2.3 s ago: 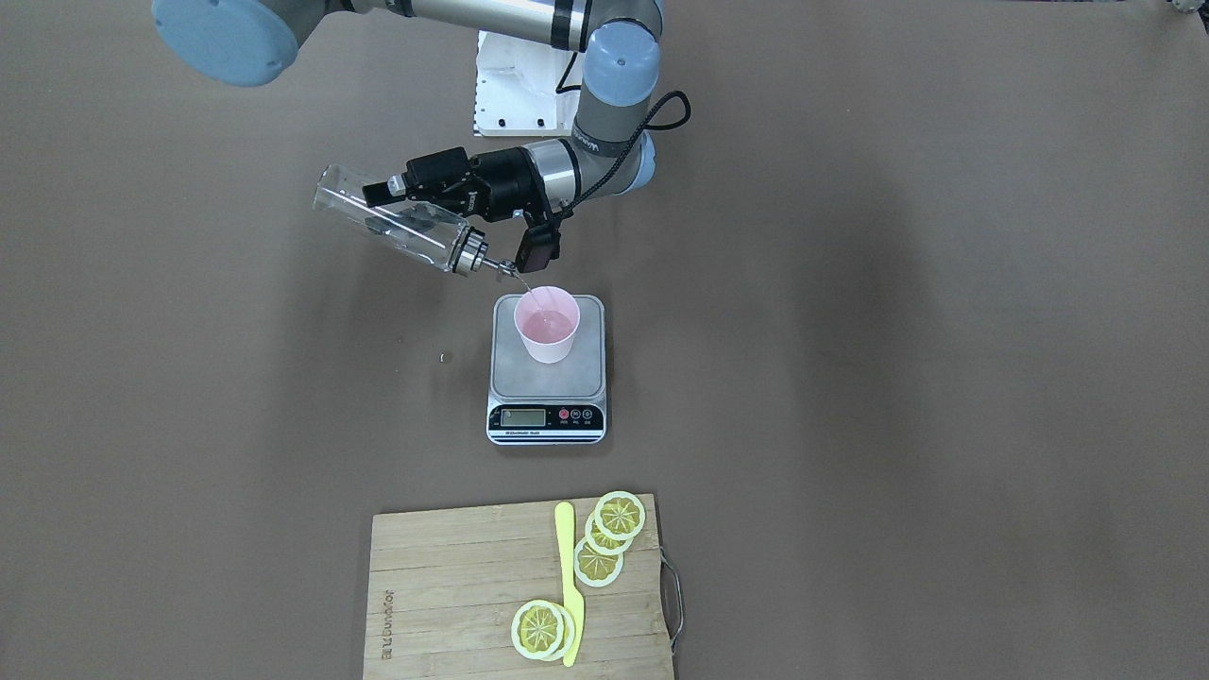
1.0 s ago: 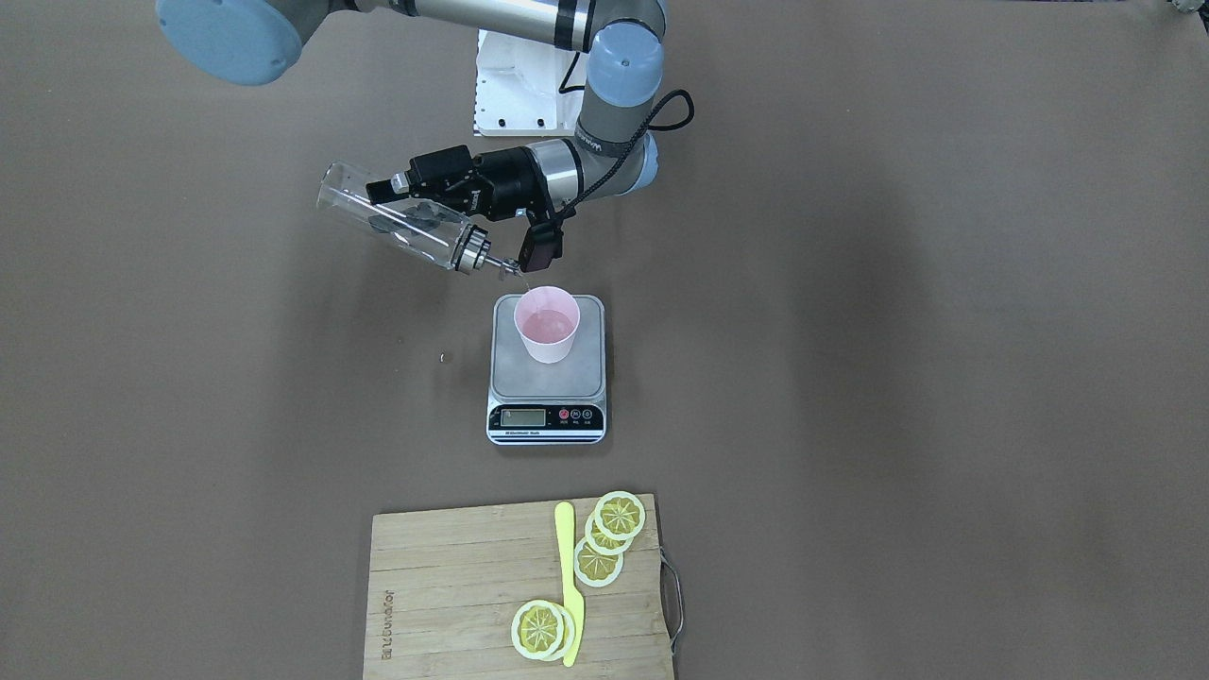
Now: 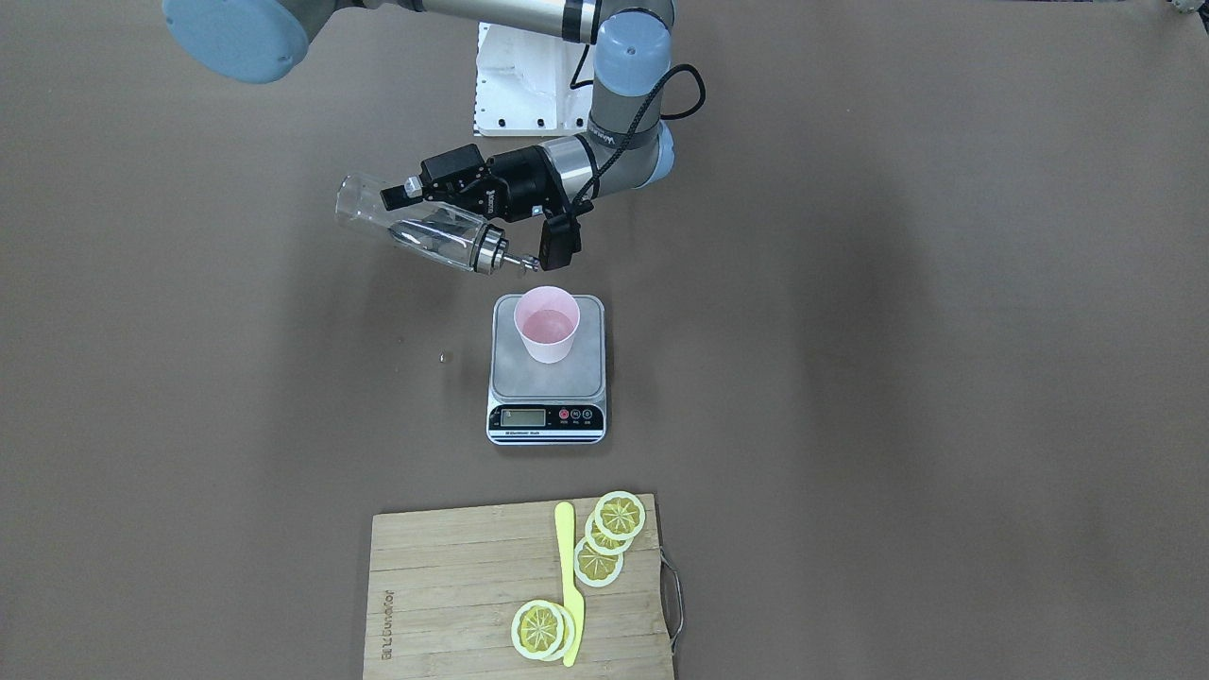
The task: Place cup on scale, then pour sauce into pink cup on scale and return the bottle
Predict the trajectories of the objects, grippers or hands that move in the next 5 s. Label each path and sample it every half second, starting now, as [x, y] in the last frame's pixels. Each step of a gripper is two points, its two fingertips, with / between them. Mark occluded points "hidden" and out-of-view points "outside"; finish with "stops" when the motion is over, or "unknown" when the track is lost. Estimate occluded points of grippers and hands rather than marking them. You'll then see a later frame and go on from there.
clear glass sauce bottle with metal spout: [421, 225] [432, 239] [425, 243] [408, 242] [384, 243] [331, 253] [278, 263] [210, 287] [139, 325] [105, 351] [83, 389]
black two-finger gripper: [385, 198]/[395, 230] [395, 215]/[403, 244] [385, 222]/[397, 250] [362, 224]/[382, 252] [335, 228]/[365, 256] [281, 251]/[331, 273] [226, 274]/[297, 290] [161, 309]/[248, 316] [99, 352]/[190, 347] [75, 377]/[160, 369] [62, 409]/[140, 403]

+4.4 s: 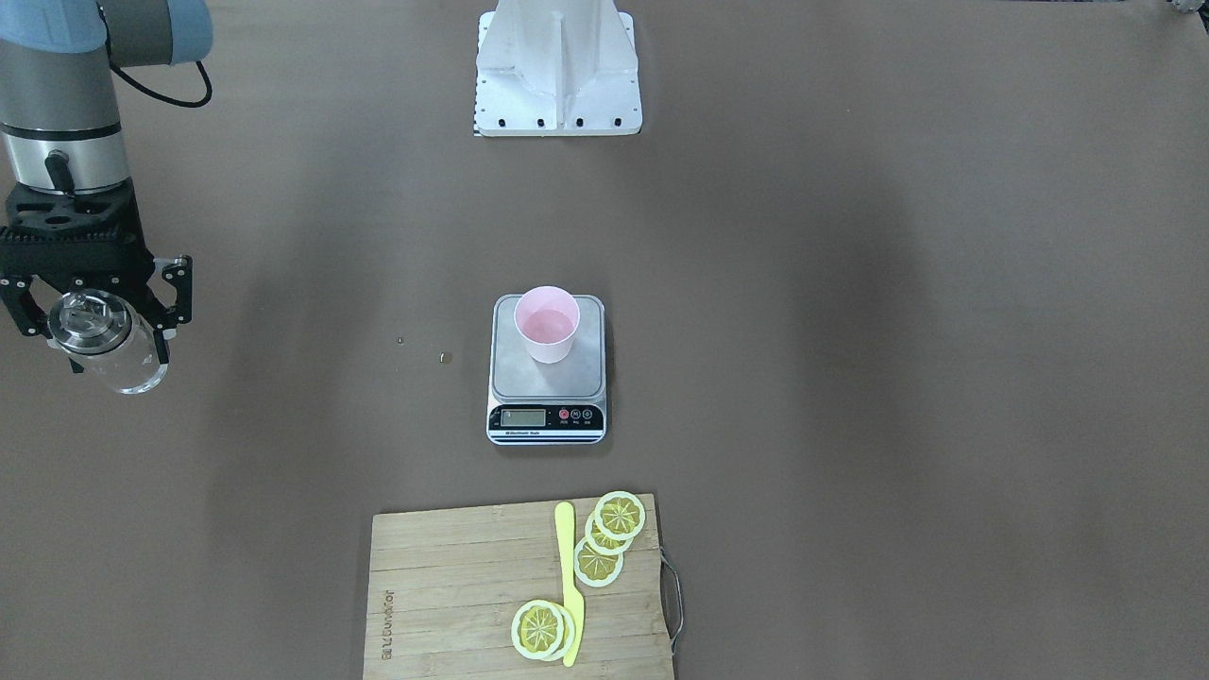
clear glass sauce bottle with metal spout: [110, 342] [88, 380] [68, 416] [67, 416] [66, 416] [64, 414] stops
black two-finger gripper: [77, 370]/[164, 361] [65, 402]/[145, 395] [53, 431]/[126, 427] [52, 430]/[122, 426] [51, 429]/[119, 425] [47, 427]/[113, 424] [41, 424]/[106, 422] stops

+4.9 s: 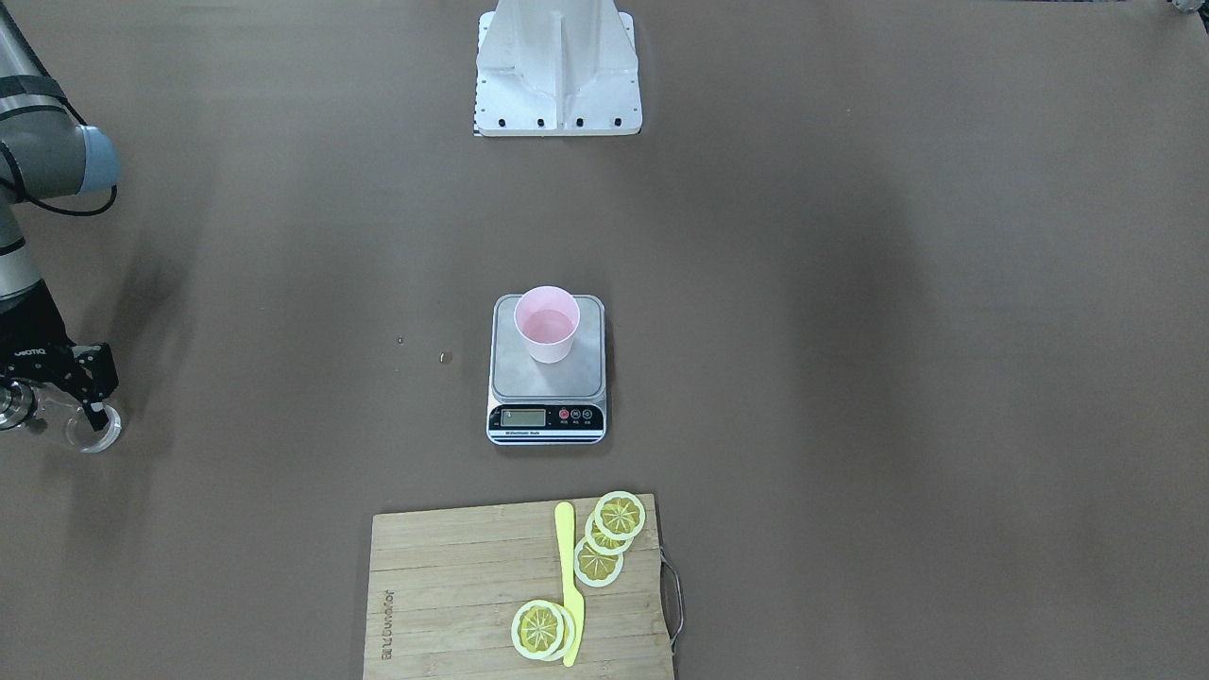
black two-finger gripper: [36, 429]/[100, 427] [28, 426]/[104, 423] [20, 424]/[109, 420] [18, 403]/[107, 398] [16, 378]/[103, 372] [14, 352]/[98, 344] [0, 298]/[60, 298] outside outside outside outside

